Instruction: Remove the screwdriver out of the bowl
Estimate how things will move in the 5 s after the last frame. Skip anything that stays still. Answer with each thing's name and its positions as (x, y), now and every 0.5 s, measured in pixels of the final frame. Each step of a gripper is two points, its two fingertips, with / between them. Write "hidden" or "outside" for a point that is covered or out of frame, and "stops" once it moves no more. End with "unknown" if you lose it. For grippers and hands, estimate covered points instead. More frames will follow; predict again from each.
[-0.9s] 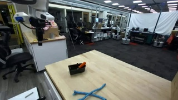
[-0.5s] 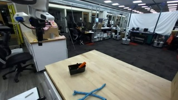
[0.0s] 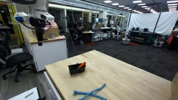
gripper: (41, 45)/(40, 40) (41, 45)/(40, 40) (43, 46)/(41, 42) (56, 48)/(54, 45) (65, 52)/(62, 49) (68, 55)/(65, 52) (81, 67)/(76, 63) (83, 65)/(79, 61) (84, 64)/(80, 61) (85, 65)/(82, 62) (85, 64)/(84, 63)

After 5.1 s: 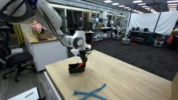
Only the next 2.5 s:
orange-handled screwdriver: (79, 67) (80, 64) (85, 64) (89, 68) (88, 76) (88, 77)
gripper: (85, 64)/(84, 63) (87, 61)/(86, 60) (93, 57)/(91, 55) (98, 66)/(97, 64) (96, 76)/(94, 74) (98, 71)/(94, 69)

